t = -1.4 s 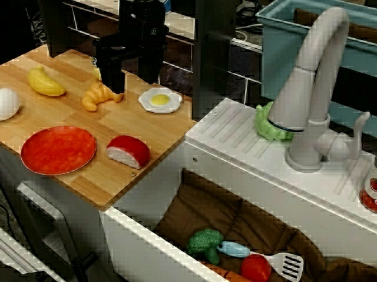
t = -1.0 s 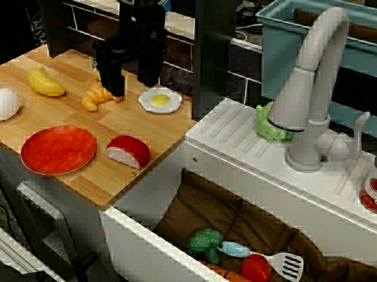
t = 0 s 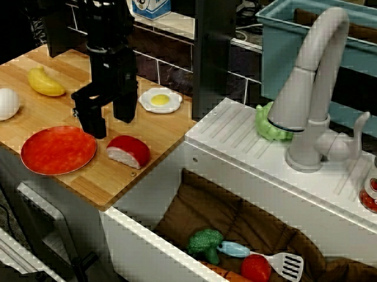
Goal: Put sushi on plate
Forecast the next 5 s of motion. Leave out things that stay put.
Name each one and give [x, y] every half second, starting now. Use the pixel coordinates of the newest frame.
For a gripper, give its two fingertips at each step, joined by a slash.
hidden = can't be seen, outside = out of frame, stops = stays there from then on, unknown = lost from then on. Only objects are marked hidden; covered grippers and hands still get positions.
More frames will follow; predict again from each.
red and white sushi: [128, 152] [128, 152] [128, 152] [128, 152] [128, 152] [128, 152] [128, 152] [128, 152] [127, 150] [114, 118] [94, 70]
black robot gripper: [98, 136]/[125, 120] [102, 135]/[127, 119] [102, 141]/[126, 125] [95, 156]/[121, 137] [92, 155]/[117, 136] [109, 155]/[131, 136] [119, 160]/[141, 139] [122, 161]/[142, 142] [121, 158]/[139, 141] [107, 124]/[128, 111] [85, 72]/[112, 65]

